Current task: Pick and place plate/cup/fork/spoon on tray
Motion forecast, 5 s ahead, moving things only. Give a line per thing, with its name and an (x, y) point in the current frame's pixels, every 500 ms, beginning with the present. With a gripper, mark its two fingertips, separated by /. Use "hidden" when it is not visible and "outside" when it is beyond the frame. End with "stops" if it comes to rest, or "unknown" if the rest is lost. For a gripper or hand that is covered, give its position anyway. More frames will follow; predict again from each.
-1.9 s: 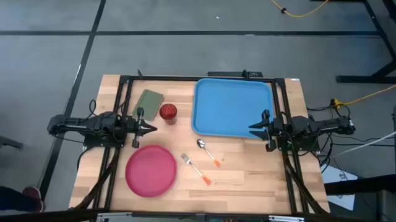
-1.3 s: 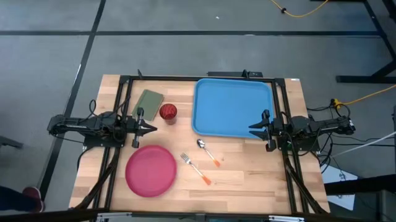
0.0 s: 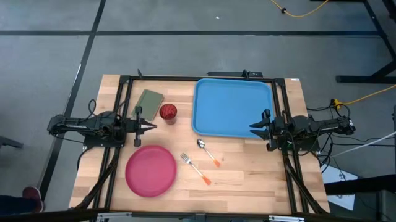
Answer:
robot's left gripper: (157, 126)/(157, 126) (153, 122)/(153, 122) (149, 117)/(149, 117) (160, 107)/(160, 107) (176, 105)/(176, 106) (180, 101)/(180, 102) (179, 109)/(180, 111) (177, 111)/(179, 115) (174, 114)/(177, 117) (172, 117)/(174, 120) (173, 116)/(174, 116)
robot's right gripper: (251, 130)/(250, 126) (264, 131)/(262, 126) (261, 132)/(260, 127) (255, 124)/(254, 120) stops

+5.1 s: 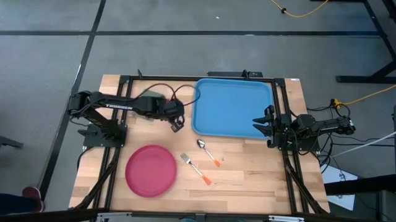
robot's left gripper: (177, 113)/(177, 113) (210, 89)/(210, 89) (211, 91)/(211, 91) (209, 90)/(210, 93) (213, 85)/(214, 87) (200, 89)/(201, 92) (197, 89)/(198, 91) (192, 91)/(193, 93) (176, 102)/(177, 104) (147, 123)/(148, 125) (143, 143)/(144, 145)

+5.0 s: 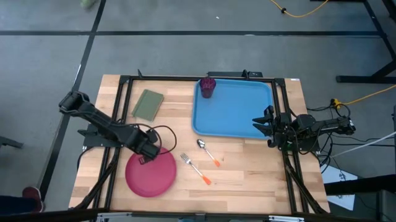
pink round plate: (151, 171) (151, 171) (151, 171) (151, 171) (151, 171) (151, 171) (151, 171) (151, 171) (150, 170) (159, 172) (162, 175)
robot's left gripper: (143, 143)/(144, 145) (146, 142)/(147, 144) (154, 137)/(156, 141) (156, 136)/(158, 141) (156, 135)/(158, 139) (157, 132)/(158, 137) (156, 139)/(156, 144) (158, 142)/(158, 147) (158, 146)/(158, 151) (160, 147)/(160, 148) (162, 152)/(162, 152)
robot's right gripper: (253, 124)/(253, 120) (253, 124)/(253, 120) (255, 133)/(253, 128) stops

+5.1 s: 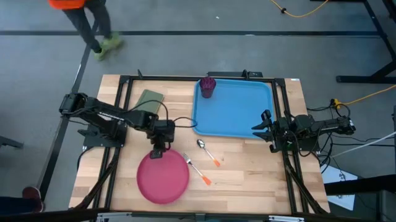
pink round plate: (163, 176) (203, 142) (229, 117) (235, 106) (236, 108) (236, 112) (231, 111) (223, 112) stops
robot's left gripper: (166, 151)/(166, 151) (202, 111)/(202, 111) (225, 91)/(225, 91) (228, 85)/(228, 85) (230, 87)/(230, 87) (231, 90)/(231, 90) (231, 88)/(231, 91) (234, 92)/(234, 95) (203, 108)/(203, 111) (192, 106)/(192, 109) (194, 107)/(195, 110)
robot's right gripper: (253, 133)/(252, 129) (253, 133)/(252, 129) (253, 133)/(252, 129) (268, 135)/(266, 130) (269, 135)/(267, 129) (268, 135)/(266, 130) stops

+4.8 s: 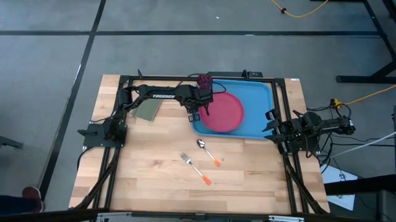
pink round plate: (221, 111) (222, 113) (222, 113) (228, 112) stops
robot's left gripper: (193, 105)/(193, 108) (197, 112)/(198, 114) (197, 114)/(197, 116) (205, 114)/(206, 117) (203, 111)/(204, 113) (177, 117)/(177, 120) (165, 125)/(165, 127) (166, 128)/(166, 131) (160, 118)/(161, 121) (158, 117)/(158, 119) (159, 122)/(159, 124)
robot's right gripper: (265, 137)/(263, 131) (265, 137)/(263, 132) (264, 137)/(262, 132) (264, 137)/(262, 132) (264, 137)/(262, 132) (264, 137)/(262, 132) (264, 137)/(262, 132) (261, 139)/(259, 134) (258, 133)/(257, 128) stops

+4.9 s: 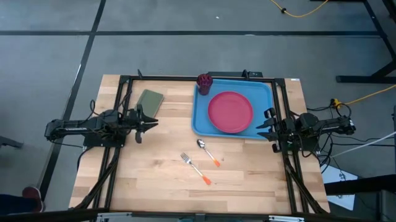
robot's right gripper: (258, 133)/(257, 128) (258, 133)/(257, 128) (258, 132)/(257, 127) (264, 132)/(262, 127) (249, 137)/(247, 132) (219, 138)/(219, 134) (207, 146)/(209, 143) (212, 149)/(215, 146) (209, 149)/(212, 147) (208, 154)/(210, 151) (207, 155)/(209, 152)

